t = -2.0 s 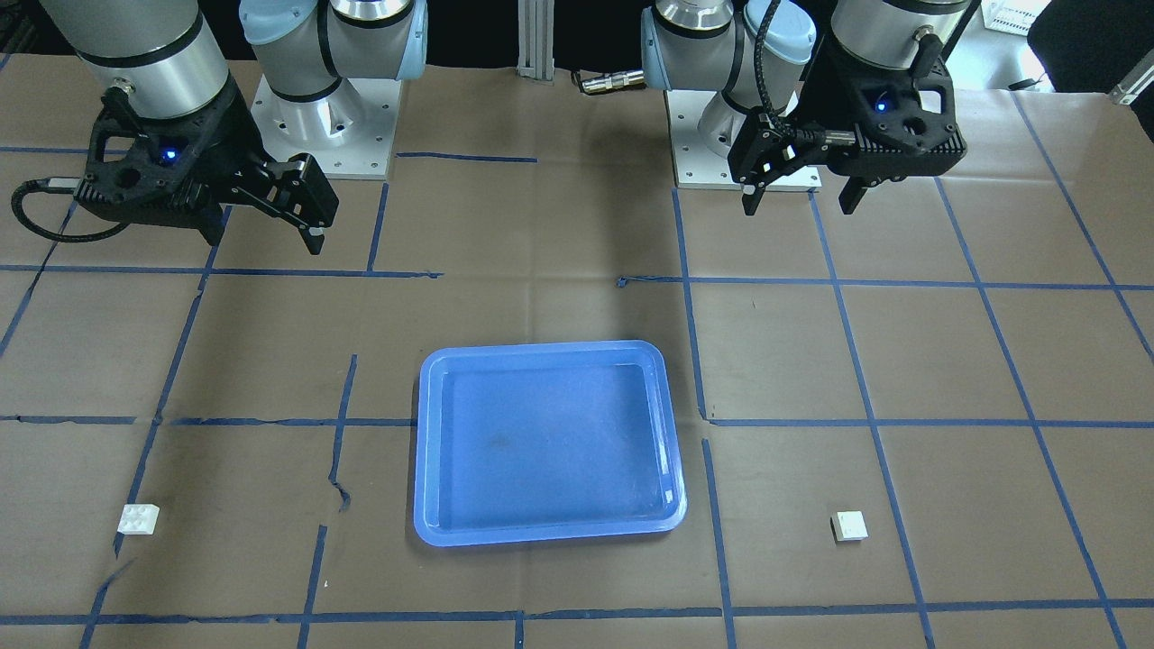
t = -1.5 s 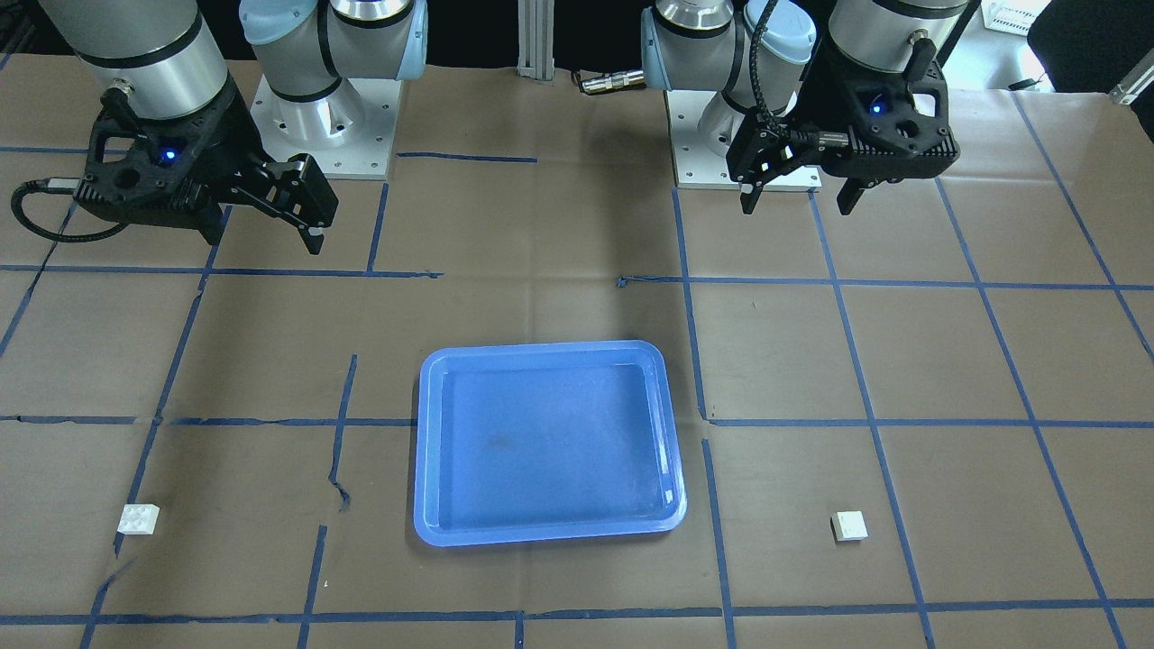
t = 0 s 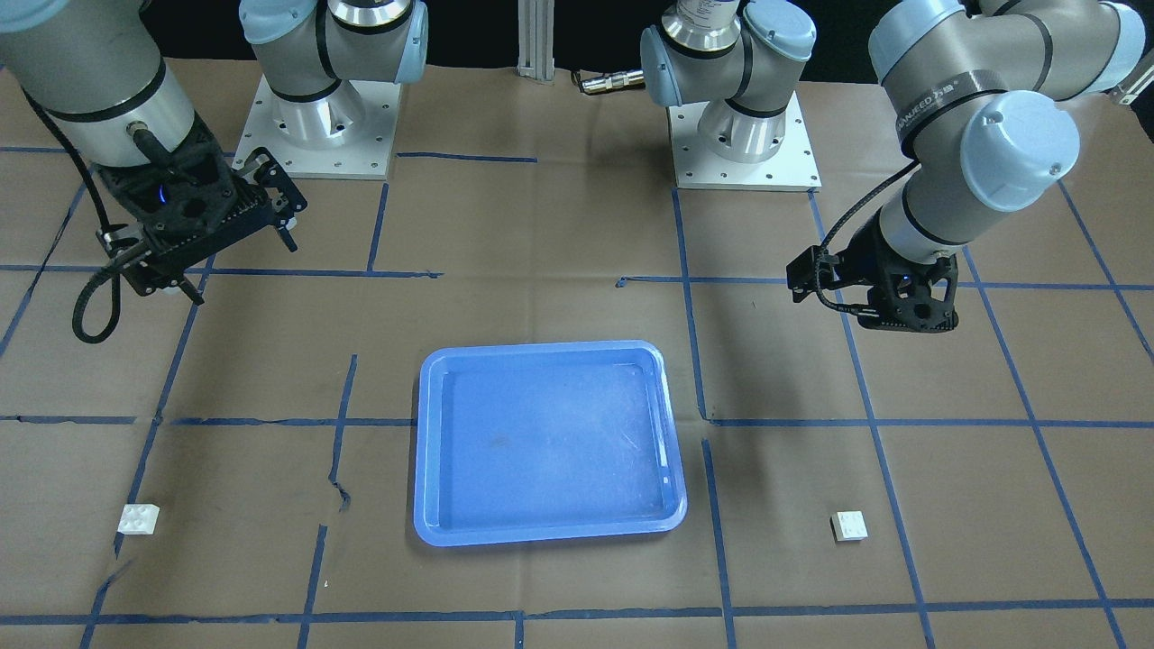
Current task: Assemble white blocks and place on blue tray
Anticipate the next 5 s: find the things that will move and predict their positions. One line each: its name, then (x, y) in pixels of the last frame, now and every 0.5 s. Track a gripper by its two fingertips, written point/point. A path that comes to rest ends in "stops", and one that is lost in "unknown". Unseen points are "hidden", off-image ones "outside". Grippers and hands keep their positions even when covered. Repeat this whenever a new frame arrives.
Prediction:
white block: (849, 526) (849, 526) (849, 526) (849, 526) (849, 526) (849, 526) (828, 522) (805, 516) (782, 511) (701, 483) (611, 452)
robot's left gripper: (866, 302)/(797, 297) (884, 332)/(817, 314) (891, 402)/(836, 358) (896, 483)/(856, 422) (875, 523)/(850, 457) (865, 545)/(846, 478) (852, 549)/(836, 492) (846, 536)/(839, 511) (797, 528)/(791, 502) (648, 487)/(647, 461) (564, 448)/(564, 424)
robot's right gripper: (287, 250)/(202, 298) (186, 304)/(125, 378) (63, 414)/(18, 506) (26, 466)/outside (77, 454)/(52, 537) (112, 467)/(86, 544) (129, 482)/(102, 557) (139, 482)/(115, 555) (145, 492)/(128, 545) (142, 503)/(130, 537) (125, 507)/(115, 535)

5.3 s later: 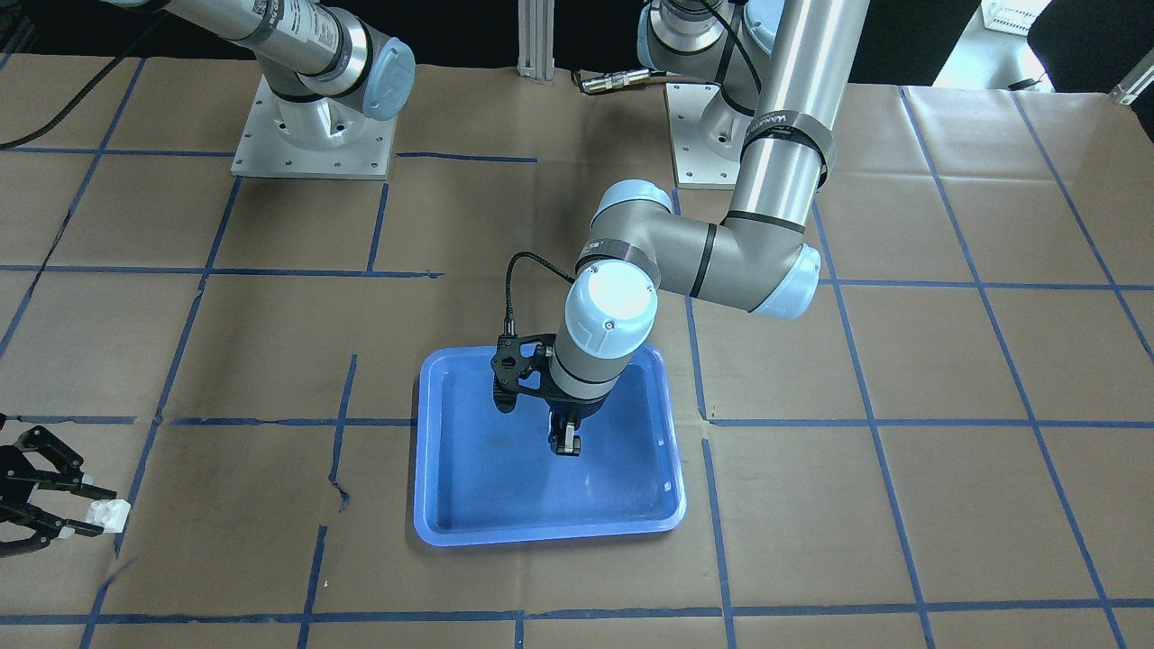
white block: (108, 516) (168, 478) (229, 441) (283, 441) (337, 441) (391, 441) (448, 440) (505, 439) (534, 436) (537, 431) (541, 426)
robot's left gripper: (555, 439)/(556, 415) (555, 431)/(554, 408) (556, 433)/(554, 403) (559, 444)/(554, 385) (583, 397)/(575, 332) (622, 297)/(609, 227) (661, 222)/(627, 156) (704, 195)/(633, 153) (718, 203)/(630, 191) (765, 205)/(675, 200) (843, 221)/(753, 219)
robot's right gripper: (115, 500)/(104, 530) (161, 470)/(154, 500) (228, 427)/(224, 456) (275, 414)/(272, 442) (324, 417)/(321, 444) (411, 428)/(407, 455) (503, 434)/(498, 458) (531, 431)/(527, 455) (538, 424)/(534, 447) (539, 418)/(535, 441) (545, 413)/(541, 436)

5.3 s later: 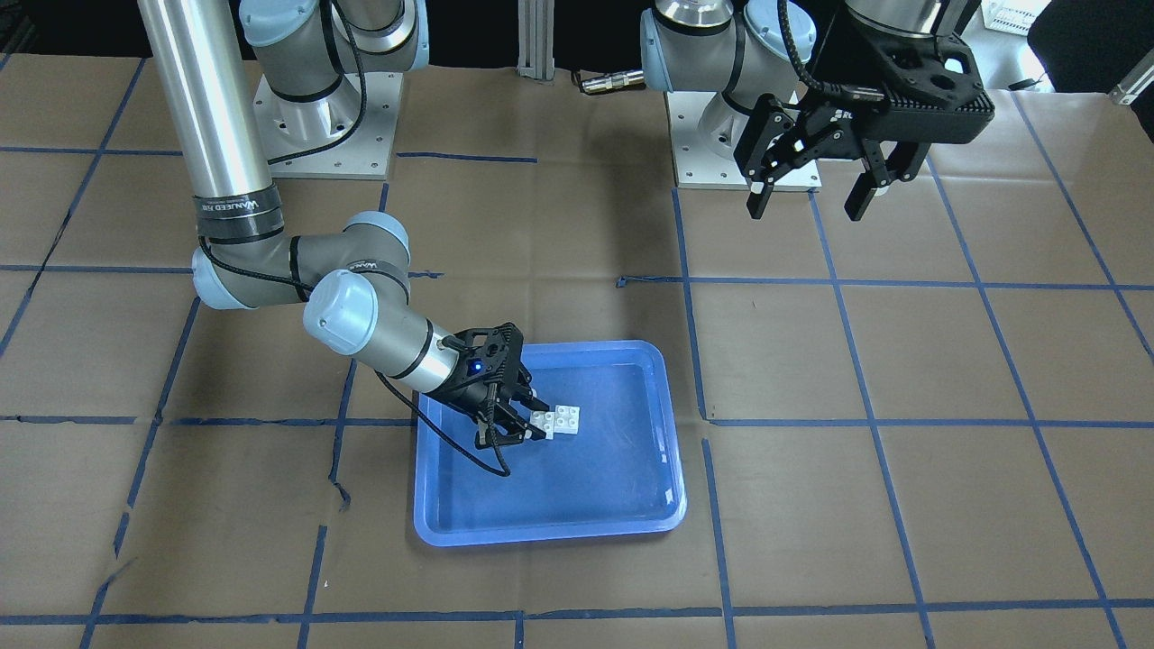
robot's left gripper: (844, 215)/(755, 213) (840, 187)/(751, 183) (840, 182)/(751, 176) stops
robot's right gripper: (545, 412)/(542, 435) (547, 409)/(544, 431) (548, 405)/(546, 427) (548, 404)/(545, 426) (549, 405)/(546, 428) (549, 404)/(546, 426) (548, 404)/(546, 426) (549, 404)/(546, 427) (548, 395)/(544, 434) (540, 386)/(530, 445) (507, 367)/(484, 432)

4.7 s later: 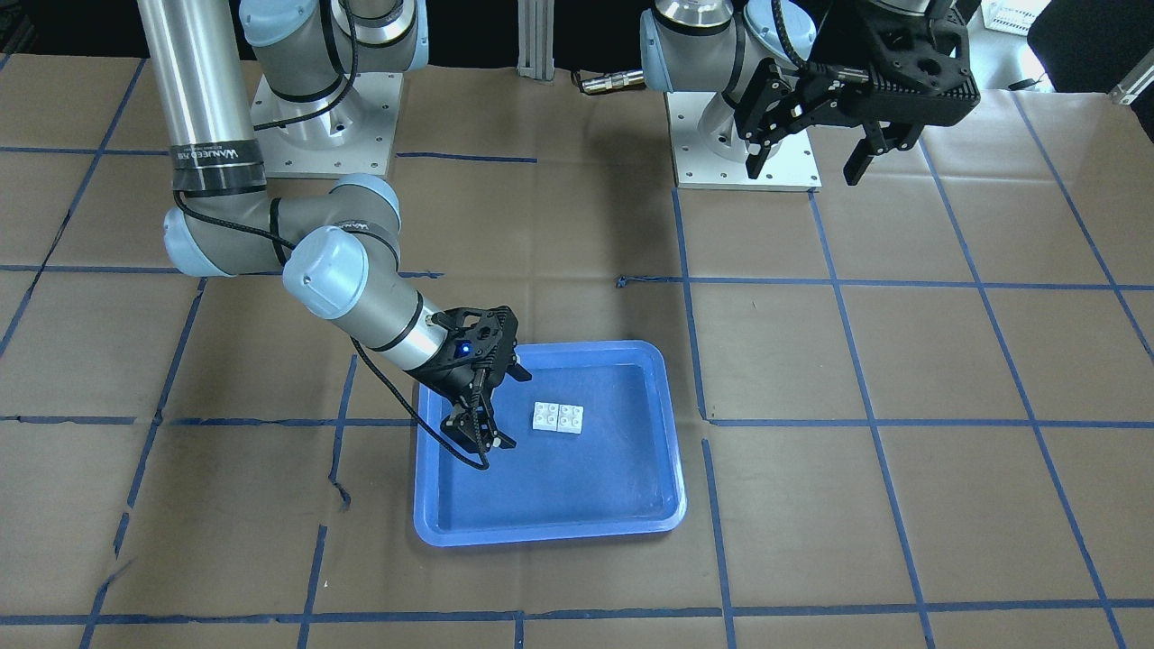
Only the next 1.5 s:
robot's right gripper: (526, 381)/(510, 443) (484, 358)/(450, 424) (400, 349)/(328, 400) (335, 291)/(240, 309)

